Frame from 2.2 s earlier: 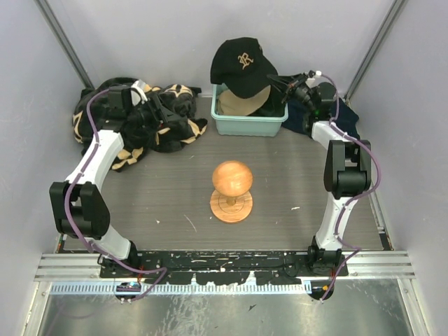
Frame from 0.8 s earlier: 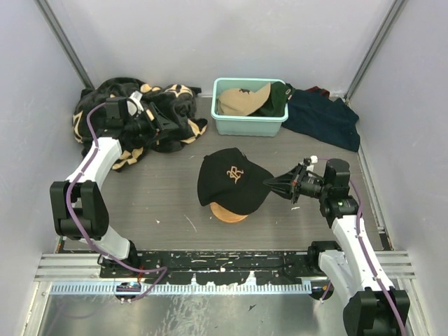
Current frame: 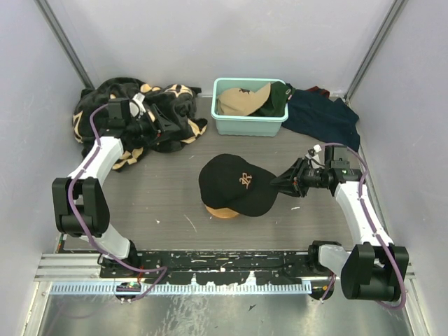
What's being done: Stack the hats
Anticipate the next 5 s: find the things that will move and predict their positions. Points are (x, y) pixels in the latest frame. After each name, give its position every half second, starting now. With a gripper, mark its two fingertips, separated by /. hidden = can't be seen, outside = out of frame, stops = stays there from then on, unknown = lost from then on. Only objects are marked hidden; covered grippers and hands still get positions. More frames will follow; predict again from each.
black baseball cap: (237, 185) (227, 186) (227, 186) (227, 186) (229, 181) (232, 176) (235, 171) (236, 169) stops
wooden hat stand: (225, 188) (225, 188) (225, 188) (225, 188) (227, 182) (229, 178) (232, 173) stops
robot's left gripper: (169, 136)/(179, 128) (180, 152)/(188, 145) (197, 187)/(197, 187) (209, 215)/(209, 215) (221, 214)/(221, 214) (222, 201)/(222, 201) (193, 149)/(199, 141) (197, 156)/(204, 150) (199, 155)/(206, 149) (204, 154)/(211, 148) (212, 152)/(215, 150)
robot's right gripper: (271, 182)/(274, 188) (280, 173)/(290, 183) (288, 173)/(299, 181) (288, 167)/(300, 175) (287, 161)/(299, 170) (288, 161)/(299, 170) (285, 161)/(296, 170) (286, 157)/(297, 166) stops

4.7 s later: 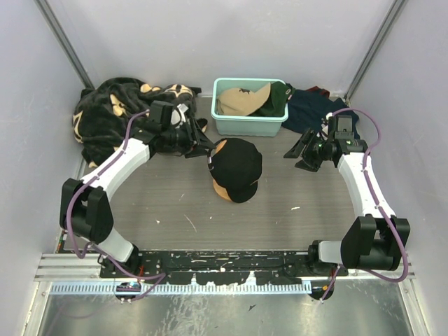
green baseball cap: (272, 102) (272, 102) (272, 102) (271, 102) (269, 102) (283, 104) (297, 106) (301, 111) (288, 116) (283, 86) (267, 75)
robot's left gripper: (208, 153)/(215, 147) (212, 153)/(214, 151) (207, 170)/(208, 169) (206, 176)/(209, 174) (201, 174)/(208, 169) (196, 169)/(204, 162) (199, 161)/(207, 153) (199, 157)/(207, 149) (200, 154)/(208, 147) (183, 144)/(192, 135) (179, 85)/(187, 77)
robot's right gripper: (285, 156)/(296, 165) (285, 152)/(295, 161) (286, 101)/(296, 109) (282, 92)/(291, 99) (276, 91)/(276, 92) (282, 72)/(282, 72) (306, 45)/(306, 45) (309, 88)/(309, 88) (291, 78)/(291, 78) (280, 56)/(280, 57) (263, 31)/(263, 31)

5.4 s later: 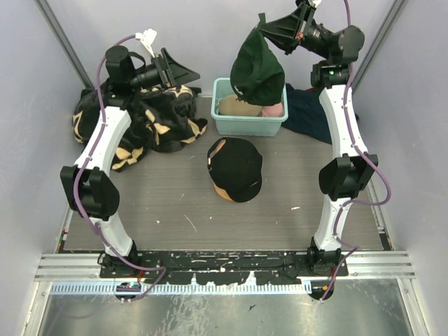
green baseball cap: (257, 69) (249, 80) (234, 86) (228, 88) (225, 95) (222, 94) (220, 92) (222, 94) (221, 96) (224, 91) (233, 83)
robot's left gripper: (194, 77)/(199, 75) (205, 66)/(205, 68) (227, 75)/(223, 80) (211, 61)/(209, 68) (209, 62)/(207, 66) (201, 58)/(193, 62) (205, 63)/(194, 63) (219, 78)/(207, 77) (217, 91)/(205, 90) (221, 94)/(208, 95) (220, 73)/(206, 74)
robot's right gripper: (257, 29)/(257, 29) (244, 43)/(244, 44) (228, 50)/(228, 50) (225, 50)/(225, 50) (211, 54)/(211, 55) (212, 49)/(212, 49) (212, 49)/(212, 49) (214, 48)/(213, 49) (224, 44)/(224, 45) (231, 41)/(231, 42) (234, 34)/(233, 34)

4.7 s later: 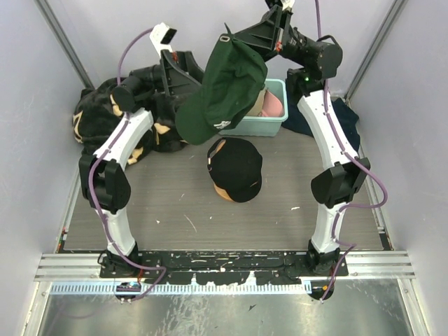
green baseball cap: (223, 89) (240, 80) (234, 73) (244, 75) (247, 73) (220, 47) (209, 26) (226, 27) (229, 27) (234, 32) (238, 38)
robot's left gripper: (218, 84)/(204, 86) (218, 72)/(205, 71) (218, 71)/(205, 71) (229, 89)/(216, 90) (236, 92)/(230, 93) (207, 30)/(201, 28) (206, 19)/(201, 14) (220, 31)/(215, 24) (224, 25)/(217, 18) (227, 30)/(221, 23) (236, 40)/(230, 34)
robot's right gripper: (232, 37)/(232, 37) (235, 31)/(234, 32) (234, 30)/(233, 30) (237, 28)/(237, 28) (239, 31)/(238, 33) (293, 30)/(291, 42) (259, 66)/(264, 67) (262, 53)/(262, 52) (253, 55)/(251, 55) (246, 52)/(244, 51) (242, 48)/(241, 48)

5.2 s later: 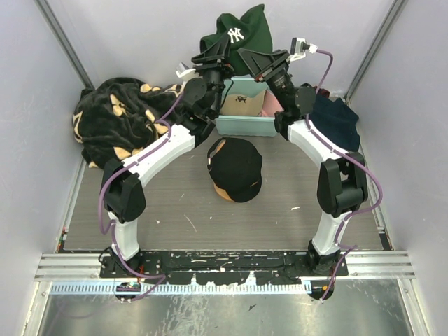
green baseball cap: (239, 41) (236, 37) (235, 33) (234, 34) (234, 33) (235, 30) (237, 31) (238, 30) (239, 30) (257, 37) (251, 65)
robot's left gripper: (234, 39)/(229, 33) (232, 33)/(226, 27) (229, 31)/(223, 25) (227, 34)/(221, 28) (227, 32)/(221, 26) (229, 27)/(223, 22) (231, 28)/(224, 22) (232, 26)/(226, 21) (227, 41)/(212, 29) (205, 82)/(195, 69) (210, 109)/(202, 95)
robot's right gripper: (239, 49)/(237, 49) (239, 52)/(238, 52) (240, 53)/(239, 53) (243, 51)/(242, 51) (246, 49)/(244, 49) (246, 48)/(245, 48) (246, 46)/(245, 46) (246, 46)/(245, 46) (246, 46)/(246, 46) (272, 39)/(271, 40) (277, 70)/(276, 70)

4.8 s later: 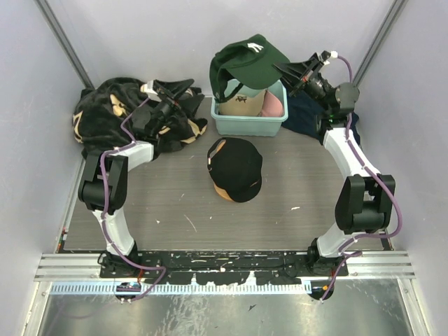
green baseball cap: (248, 64) (258, 66) (257, 67) (257, 72) (257, 73) (257, 79) (250, 93) (237, 119) (225, 138) (211, 137) (225, 155)
robot's left gripper: (203, 94)/(193, 80) (206, 134)/(208, 128) (199, 160)/(206, 155) (204, 154)/(211, 149) (208, 157)/(214, 153) (214, 156)/(215, 155) (213, 168)/(213, 168) (214, 162)/(214, 162) (216, 157)/(216, 157) stops
robot's right gripper: (273, 64)/(273, 65) (283, 69)/(283, 70) (284, 69)/(283, 70) (282, 73)/(282, 74) (283, 75)/(283, 76) (283, 79)/(282, 80) (276, 91)/(276, 92) (256, 110)/(255, 111) (248, 127)/(248, 128) (234, 139)/(234, 140) (259, 159)/(258, 159)

